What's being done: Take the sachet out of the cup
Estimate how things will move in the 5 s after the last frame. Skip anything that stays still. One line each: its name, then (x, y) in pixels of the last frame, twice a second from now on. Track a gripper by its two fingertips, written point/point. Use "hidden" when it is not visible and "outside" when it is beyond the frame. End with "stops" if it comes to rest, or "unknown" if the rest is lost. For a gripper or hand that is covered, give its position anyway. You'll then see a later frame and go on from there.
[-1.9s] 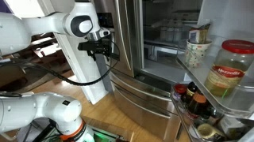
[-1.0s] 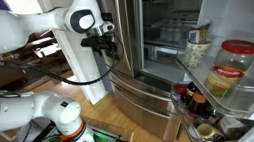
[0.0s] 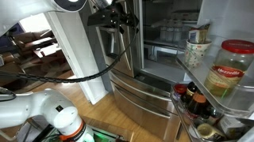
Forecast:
gripper: (138, 32)/(125, 33) (143, 32)/(130, 32) (163, 38)/(150, 35) (163, 38)/(152, 32) (181, 32)/(169, 27) (196, 44)/(186, 36) (204, 48)/(193, 40) (205, 52)/(196, 41) (204, 51)/(196, 39) (204, 54)/(196, 42) (205, 54)/(200, 47)

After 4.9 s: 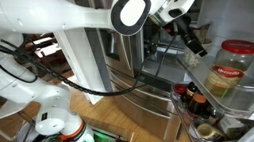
patterned paper cup: (196, 54) (198, 54) (195, 47) (191, 39) (188, 31) (175, 25) (161, 30) (157, 37) (154, 43) (155, 53) (158, 62)
foil sachet: (197, 43) (199, 43) (195, 36) (191, 29) (186, 21) (173, 17) (159, 23) (155, 31) (153, 37) (154, 47) hidden
fridge door with clear shelves: (226, 71) (226, 71) (225, 71) (224, 71) (223, 71) (220, 70) stops
gripper: (205, 54)/(199, 45) (204, 52)/(203, 50) (205, 48)/(204, 48) (202, 35)/(201, 35) (193, 21)/(193, 21) (180, 14)/(180, 14) (167, 19)/(166, 19) (158, 36)/(158, 35) (158, 36)/(158, 35) (160, 47)/(159, 47) (162, 58)/(162, 58)

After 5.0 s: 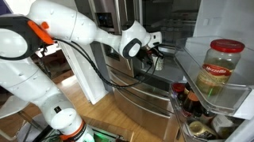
patterned paper cup: (158, 62) (157, 63) (159, 65) (162, 66) (164, 67) (167, 69) stops
gripper: (162, 58)/(162, 58) (161, 60)/(161, 59) (163, 61)/(162, 61) (166, 64)/(165, 64) (169, 64)/(169, 64) (175, 68)/(172, 64) (180, 65)/(173, 59) (176, 62)/(170, 56) (170, 62)/(164, 56) (166, 61)/(163, 57) (165, 60)/(165, 60)

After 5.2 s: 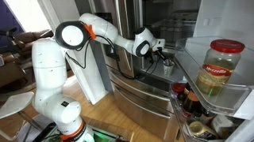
patterned paper cup: (168, 69) (166, 68) (166, 68) (166, 67) (166, 67) (166, 67) (162, 66) (158, 64) stops
foil sachet: (168, 64) (167, 62) (167, 59) (167, 53) (167, 49) (163, 51) (154, 53) (145, 54) stops
fridge door with clear shelves: (219, 70) (219, 70) (219, 70) (219, 70) (219, 70) (219, 70) (213, 69) (207, 67) stops
gripper: (165, 60)/(165, 60) (165, 57)/(165, 57) (166, 53)/(166, 53) (166, 46)/(166, 46) (166, 40)/(166, 40) (163, 42)/(163, 42) (154, 46)/(154, 45) (144, 46)/(144, 46) stops

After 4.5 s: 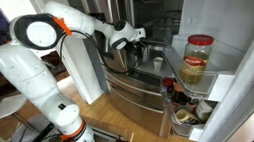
foil sachet: (144, 53) (145, 54) (145, 54) (146, 54) (147, 58) (147, 65) stops
gripper: (144, 47)/(143, 46) (143, 48)/(143, 48) (144, 47)/(144, 47) (144, 47)/(144, 47) (148, 45)/(145, 43) (149, 39)/(142, 35) (157, 48)/(150, 42) (157, 48)/(150, 43) (167, 57)/(159, 52) (165, 63)/(157, 58) (161, 61)/(154, 56)

